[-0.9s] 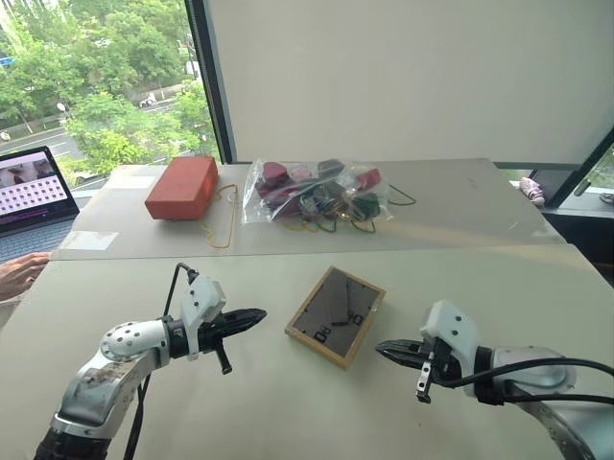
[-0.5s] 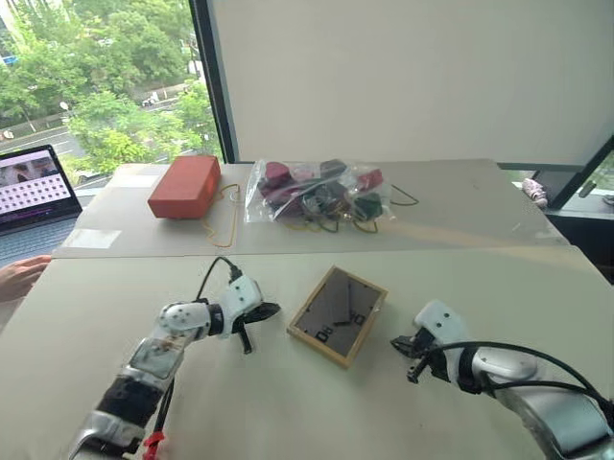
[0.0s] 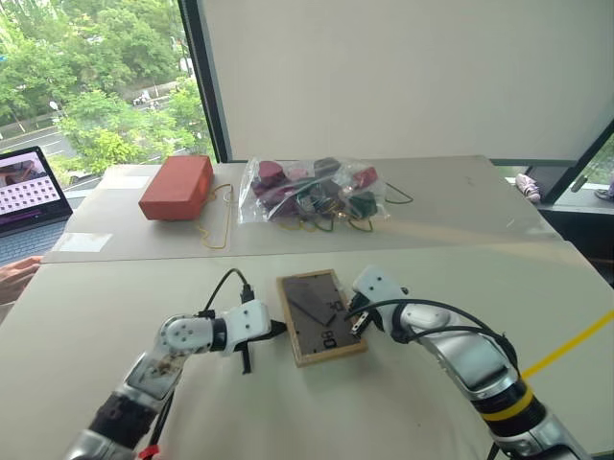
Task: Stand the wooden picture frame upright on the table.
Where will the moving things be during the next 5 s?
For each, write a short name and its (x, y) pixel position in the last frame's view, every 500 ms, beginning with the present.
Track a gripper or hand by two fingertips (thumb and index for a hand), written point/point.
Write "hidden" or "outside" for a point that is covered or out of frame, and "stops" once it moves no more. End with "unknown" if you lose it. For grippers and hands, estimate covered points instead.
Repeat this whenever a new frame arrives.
wooden picture frame: (320, 316) (307, 321) (299, 320) (294, 321) (292, 321) (290, 318) (289, 312) (287, 311) (287, 312) (290, 313) (295, 312)
left gripper: (287, 325)/(287, 329) (269, 335)/(269, 338) (265, 325)/(265, 329) (254, 318)/(253, 329) (252, 327)/(248, 347) (267, 330)/(260, 352) (275, 325)/(268, 345) (274, 324)/(268, 343) (273, 326)/(268, 345) (277, 327)/(270, 345) (281, 325)/(274, 345)
right gripper: (344, 312)/(346, 309) (341, 317)/(342, 313) (333, 330)/(334, 326) (329, 336)/(330, 332) (326, 335)/(328, 332) (322, 336)/(324, 333) (336, 329)/(338, 326) (292, 295)/(306, 282) (269, 306)/(287, 287) (290, 309)/(306, 290) (333, 311)/(347, 304)
human hand: (34, 270)/(43, 258) (28, 274)/(37, 262) (27, 273)/(39, 259) (29, 270)/(42, 255) (30, 274)/(41, 261) (41, 274)/(53, 262) (48, 274)/(61, 263) (49, 277)/(62, 266) stops

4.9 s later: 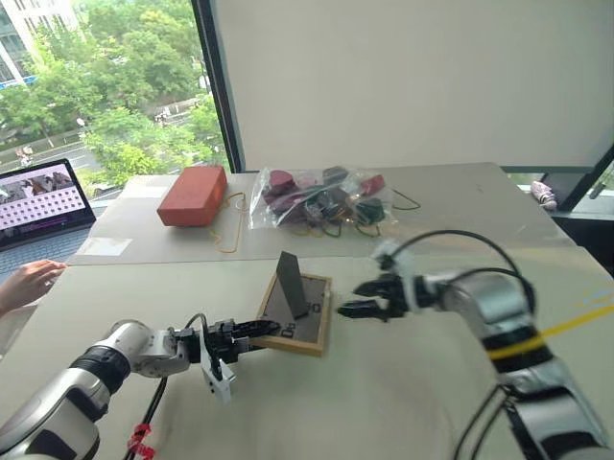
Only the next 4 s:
wooden picture frame: (296, 312) (291, 310) (293, 311) (304, 291) (314, 260) (315, 252) (312, 280) stops
left gripper: (281, 326)/(274, 345) (278, 324)/(272, 344) (280, 323)/(273, 343) (251, 295)/(259, 318) (232, 286)/(250, 310) (231, 299)/(252, 322) (233, 299)/(255, 320) (216, 301)/(242, 311) (211, 304)/(239, 308)
right gripper: (337, 310)/(352, 291) (319, 318)/(325, 353) (307, 322)/(311, 344) (323, 299)/(323, 316) (333, 264)/(334, 273) (334, 250)/(340, 249) (336, 283)/(349, 273) (367, 297)/(379, 299) (369, 302)/(382, 312)
human hand: (54, 276)/(67, 264) (45, 284)/(59, 271) (45, 281)/(59, 269) (34, 282)/(45, 271) (29, 282)/(40, 270) (32, 280)/(44, 267) (33, 280)/(45, 265) (36, 279)/(47, 265) (31, 283)/(42, 268)

